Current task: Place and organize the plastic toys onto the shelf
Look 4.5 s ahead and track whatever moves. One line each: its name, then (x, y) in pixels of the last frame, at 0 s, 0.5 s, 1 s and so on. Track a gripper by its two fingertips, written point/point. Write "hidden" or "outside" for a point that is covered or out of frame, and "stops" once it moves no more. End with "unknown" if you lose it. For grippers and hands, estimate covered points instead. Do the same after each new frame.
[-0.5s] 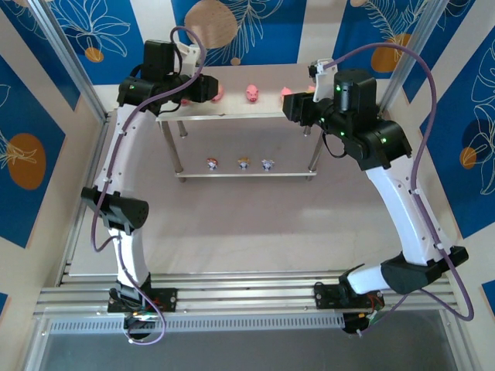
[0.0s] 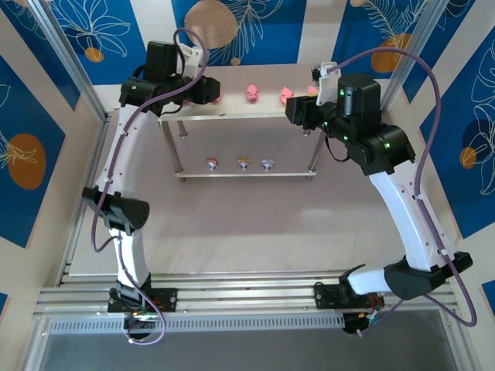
robot's left gripper: (212, 88)/(221, 89) (211, 88)/(220, 90) (207, 86)/(217, 88) (162, 70)/(179, 74) (122, 161)/(152, 158) (141, 189)/(167, 187) (145, 183)/(171, 184) (147, 180)/(173, 182) (148, 173)/(174, 175) (154, 174)/(179, 179)
robot's right gripper: (290, 101)/(306, 98) (294, 101)/(310, 99) (294, 101)/(310, 99) (320, 111)/(345, 111) (376, 168)/(401, 188) (369, 170)/(392, 190) (340, 174)/(366, 184) (314, 180)/(340, 181) (318, 169)/(344, 170) (316, 170)/(341, 170)

